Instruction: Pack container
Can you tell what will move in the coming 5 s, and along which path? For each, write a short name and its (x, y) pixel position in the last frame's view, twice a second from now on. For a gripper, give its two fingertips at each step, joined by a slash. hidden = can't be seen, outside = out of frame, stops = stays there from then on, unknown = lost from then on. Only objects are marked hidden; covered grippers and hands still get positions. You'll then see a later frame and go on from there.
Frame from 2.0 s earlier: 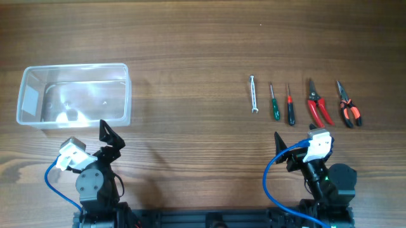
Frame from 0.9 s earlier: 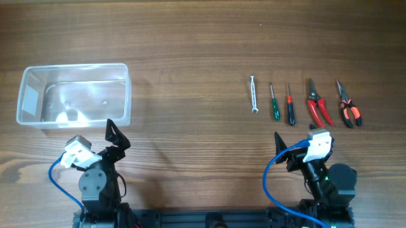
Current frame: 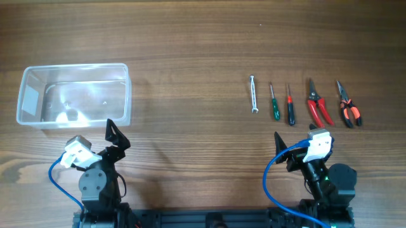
clear plastic container: (75, 96) (75, 96) (75, 96) (75, 96) (75, 96) (75, 96) (76, 95) (88, 93) (125, 99) (156, 96) (160, 95)
robot's left gripper: (83, 137)/(109, 120) (116, 129)/(141, 124) (99, 111)/(130, 104) (94, 74)/(126, 62) (104, 91)/(135, 80) (112, 96)/(135, 95) (124, 94)/(132, 95) (145, 95)/(145, 95) (181, 103)/(181, 103) (211, 93)/(213, 93) (213, 96)/(217, 95)
robot's right gripper: (276, 133)/(308, 125) (275, 128)/(289, 133) (280, 109)/(302, 113) (345, 42)/(374, 59) (352, 44)/(379, 62) (347, 49)/(372, 67) (347, 54)/(369, 69) stops

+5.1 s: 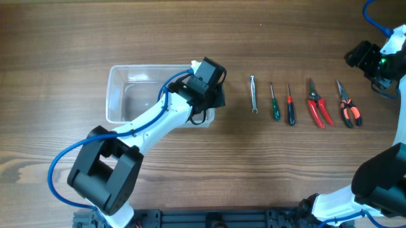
clear plastic container: (161, 95) (175, 93) (178, 91) stops
robot's left gripper: (215, 95)/(219, 95) (230, 97)/(234, 96) (231, 92)/(235, 92) (227, 84)/(242, 81) (202, 55)/(235, 55) (57, 84)/(90, 64) (53, 93)/(82, 72) stops
robot's right gripper: (346, 56)/(367, 71) (346, 56)/(367, 71) (346, 58)/(366, 73) (346, 58)/(366, 73) (346, 58)/(368, 74) (357, 60)/(387, 72) (344, 92)/(372, 97) (341, 106)/(361, 109) (342, 110)/(357, 114) (341, 110)/(356, 114) (334, 110)/(350, 114)

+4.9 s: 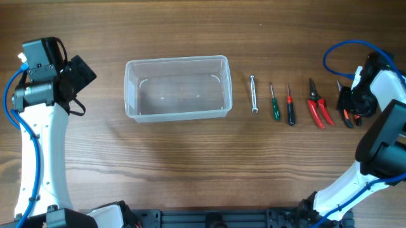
orange and black pliers: (348, 105) (348, 91) (349, 76) (349, 62) (286, 69) (223, 76) (160, 84) (168, 91) stops
robot's right gripper: (340, 110)/(355, 113) (327, 109)/(341, 112) (333, 108)/(334, 109) (340, 69)/(342, 70) (193, 53)/(194, 51) (171, 90)/(171, 88) (170, 90)/(170, 87) (199, 68)/(209, 50) (356, 55)/(379, 64) (310, 98)/(325, 102) (302, 105)/(317, 106)

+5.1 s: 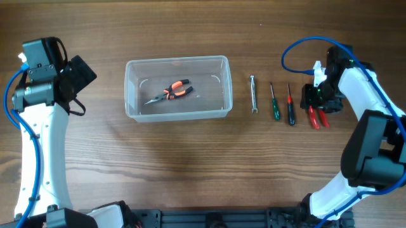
red-handled snips: (317, 105) (317, 105) (290, 90) (240, 62) (212, 68) (198, 80) stops
red and black screwdriver: (290, 106) (290, 106) (290, 106) (290, 106) hidden hidden hidden (290, 106) (290, 106) (290, 106) (270, 42)
robot's right gripper: (302, 106)/(317, 108) (302, 111)/(313, 112) (308, 109)/(310, 109) (264, 34)/(267, 33) (190, 93)/(190, 90) (203, 81)/(204, 69) (255, 36)/(276, 20) (296, 86)/(312, 89) (288, 106)/(301, 108) (287, 110)/(298, 111) (286, 82)/(289, 83)

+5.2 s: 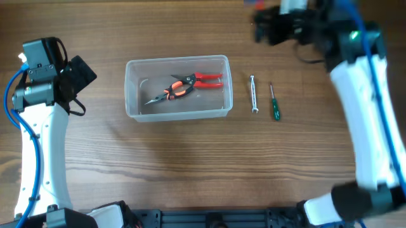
red and black screwdriver: (259, 10) (164, 107) stops
green screwdriver: (275, 103) (275, 103) (275, 103) (275, 103) (275, 103) (275, 103) (276, 104) (277, 105) hidden hidden (188, 105)
robot's right gripper: (243, 20)/(246, 18) (170, 111)/(170, 108) (162, 109)/(162, 106) (183, 76)/(192, 54) (282, 73)/(299, 74) (269, 103)/(282, 103) (275, 109)/(278, 108) (274, 100)/(277, 99) (175, 94)/(176, 90) (194, 104)/(194, 100) (212, 53)/(226, 38)

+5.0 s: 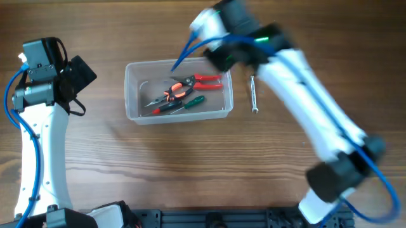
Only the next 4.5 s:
small silver wrench: (253, 94) (253, 95) (253, 97) (254, 99) (227, 102) (200, 105) (194, 110) stops
robot's right gripper: (212, 53)/(226, 38) (253, 75)/(269, 76) (246, 86)/(257, 86) (253, 91)/(254, 91) (211, 34)/(213, 32) (186, 105)/(186, 104) (191, 97)/(191, 84) (299, 9)/(329, 5) (302, 11)/(340, 14) (306, 9)/(344, 12)

